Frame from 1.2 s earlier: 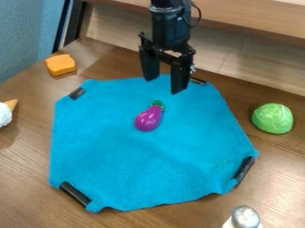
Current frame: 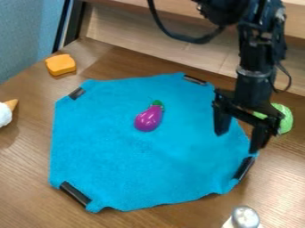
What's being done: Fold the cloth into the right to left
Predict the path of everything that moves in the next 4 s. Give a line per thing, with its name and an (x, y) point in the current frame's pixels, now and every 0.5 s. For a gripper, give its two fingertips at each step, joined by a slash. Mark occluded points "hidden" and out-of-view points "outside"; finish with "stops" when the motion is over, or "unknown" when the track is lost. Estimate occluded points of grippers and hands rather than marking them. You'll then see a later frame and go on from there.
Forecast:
blue cloth: (146, 141) (146, 141) (146, 141) (155, 146) (152, 143) (143, 139) (136, 133) (133, 131) (131, 132)
purple toy eggplant: (150, 117) (150, 117) (150, 117) (163, 122) (168, 124) hidden hidden hidden hidden
black robot gripper: (222, 133)/(255, 151) (234, 156)/(268, 178) (237, 162)/(259, 177) (253, 168)/(263, 173) (238, 138)/(246, 138) (198, 107)/(206, 106) (153, 85)/(161, 84) (130, 83)/(139, 83) (118, 89)/(131, 93)

